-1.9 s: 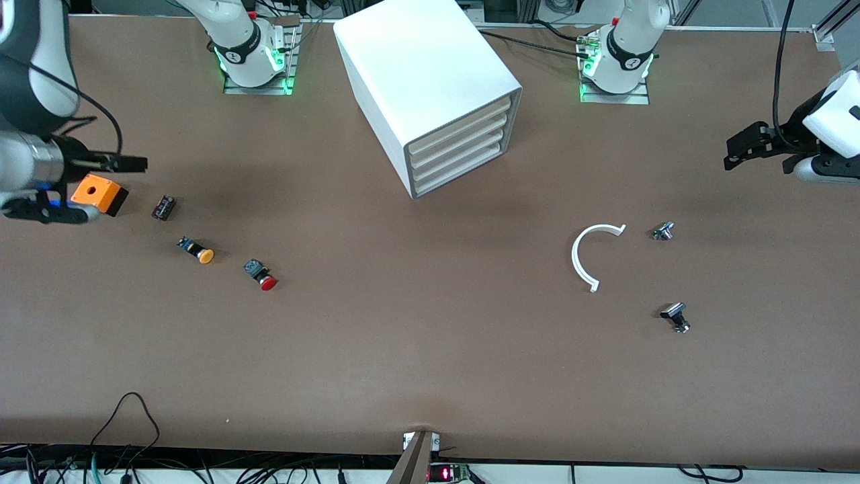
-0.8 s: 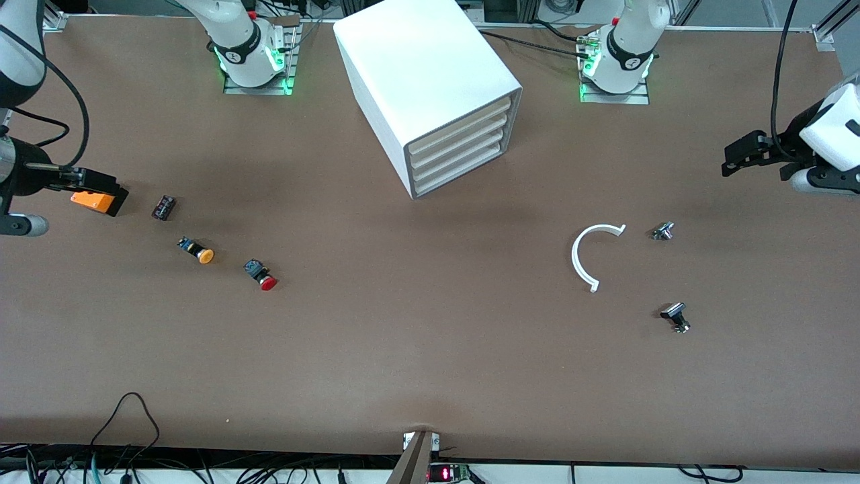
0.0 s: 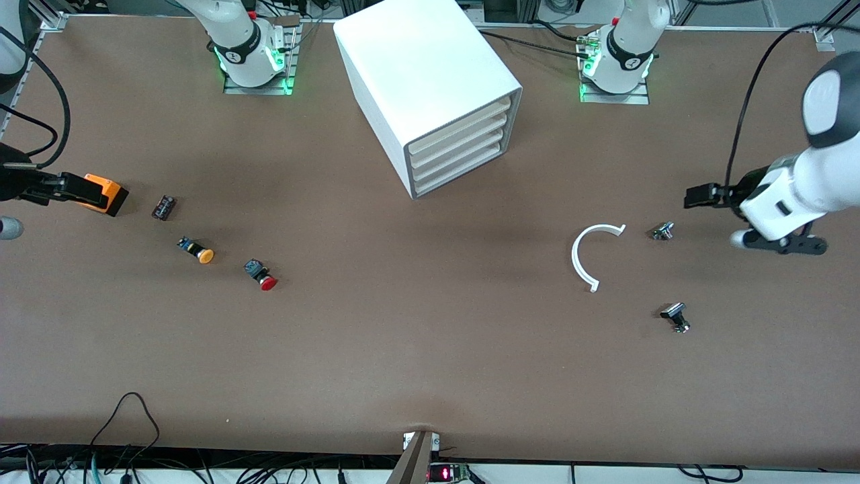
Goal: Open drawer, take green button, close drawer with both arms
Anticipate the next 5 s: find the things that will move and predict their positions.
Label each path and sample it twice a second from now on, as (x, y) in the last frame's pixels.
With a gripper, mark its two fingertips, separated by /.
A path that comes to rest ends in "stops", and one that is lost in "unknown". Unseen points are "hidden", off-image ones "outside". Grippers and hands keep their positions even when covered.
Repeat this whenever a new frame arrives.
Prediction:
white drawer: (434, 125) (434, 125) (434, 125) (434, 125) (443, 136) (464, 161) (484, 185) stops
robot's left gripper: (684, 204)/(729, 208) (580, 200)/(609, 203) (505, 180)/(523, 180) (479, 161)/(495, 168) (463, 149)/(478, 156) (472, 160)/(478, 164) (518, 214)/(523, 217) (535, 229)/(547, 236) (615, 249)/(636, 261) (686, 205)/(727, 227) (731, 168)/(787, 181)
robot's right gripper: (50, 201)/(103, 205) (33, 219)/(89, 220) (40, 218)/(94, 219) (44, 214)/(97, 216) (45, 214)/(102, 215) (50, 218)/(107, 218) (145, 223)/(197, 214) (202, 237)/(250, 222) (309, 227)/(350, 200) (404, 212)/(427, 176) (450, 223)/(455, 186)

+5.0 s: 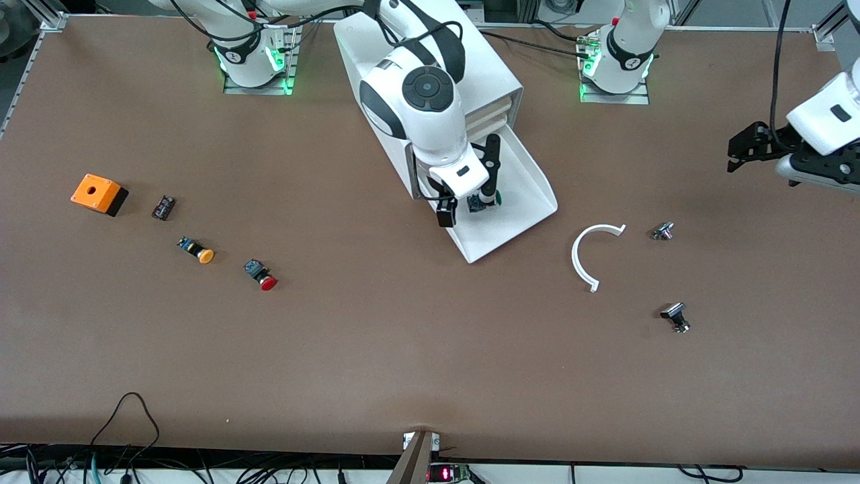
green push button: (484, 200) (484, 200) (484, 201) (488, 203) (493, 205) (478, 225) (460, 246) (408, 277) (352, 305) (324, 301) (323, 300)
robot's left gripper: (731, 168)/(787, 181) (723, 164)/(779, 175) (726, 164)/(783, 173) (727, 163)/(784, 172) (727, 163)/(784, 172) (728, 163)/(784, 171) (728, 163)/(784, 172) (727, 163)/(784, 172) (728, 162)/(784, 170) (730, 164)/(787, 173) (701, 196)/(750, 206)
robot's right gripper: (450, 223)/(456, 185) (473, 218)/(473, 183) (473, 221)/(470, 189) (473, 221)/(471, 198) (482, 219)/(480, 205) (485, 224)/(483, 210) (452, 252)/(455, 236) (400, 282)/(406, 267) (324, 308)/(336, 295) (305, 302)/(316, 290) (299, 307)/(321, 284)

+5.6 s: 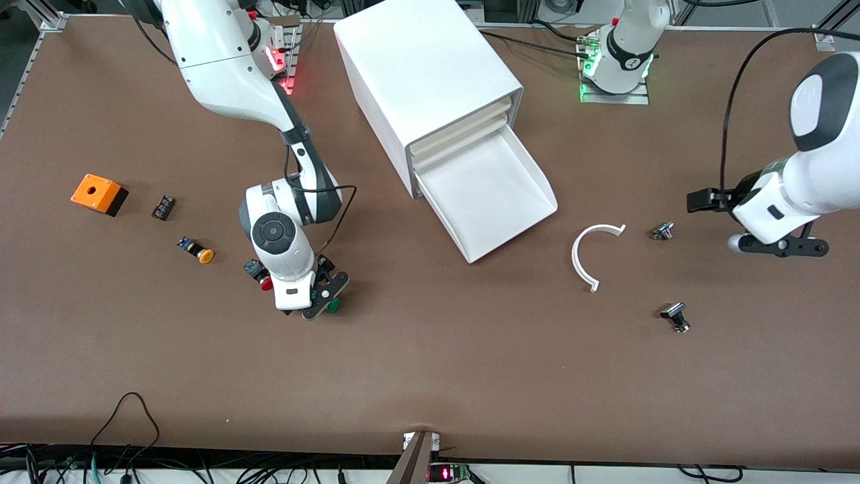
white drawer: (482, 190) (482, 190) (482, 190) (482, 190) (482, 190) (482, 190) (471, 175) (449, 145) (434, 125) stops
robot's left gripper: (690, 208)/(738, 210) (611, 245)/(647, 235) (555, 255)/(586, 240) (545, 252)/(574, 235) (531, 244)/(559, 227) (521, 244)/(548, 227) (506, 232)/(534, 215) (473, 186)/(501, 170) (463, 166)/(493, 152) (473, 179)/(503, 163) (561, 220)/(590, 201)
robot's right gripper: (297, 308)/(322, 282) (297, 308)/(322, 282) (296, 307)/(322, 281) (279, 294)/(315, 271) (279, 287)/(314, 264) (278, 288)/(314, 265) (276, 286)/(315, 265) (257, 261)/(301, 249) (181, 231)/(226, 229) (136, 207)/(185, 206) (62, 173)/(115, 174)

